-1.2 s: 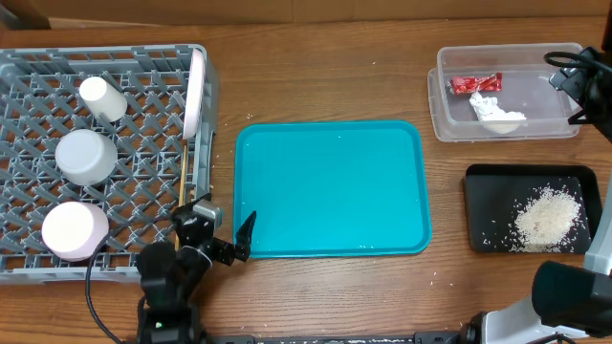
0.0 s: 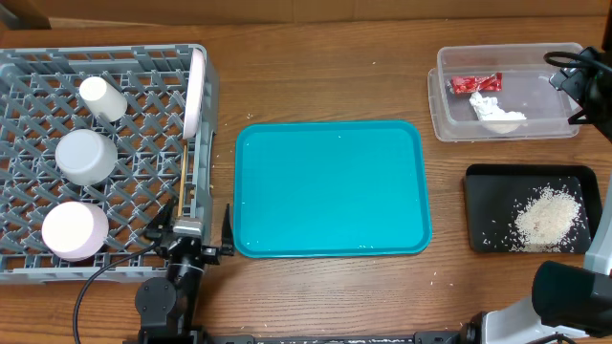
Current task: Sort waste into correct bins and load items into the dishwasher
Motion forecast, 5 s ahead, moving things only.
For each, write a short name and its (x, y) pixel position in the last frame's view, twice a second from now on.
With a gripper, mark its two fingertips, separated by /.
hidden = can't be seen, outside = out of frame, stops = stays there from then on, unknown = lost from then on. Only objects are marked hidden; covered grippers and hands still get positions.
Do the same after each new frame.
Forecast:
robot's right gripper: (575, 90)/outside (575, 90)/outside (575, 90)/outside (575, 90)/outside outside (495, 138)/(532, 167) (471, 183)/(504, 201) (465, 187)/(505, 197) (469, 189)/(517, 197) stops

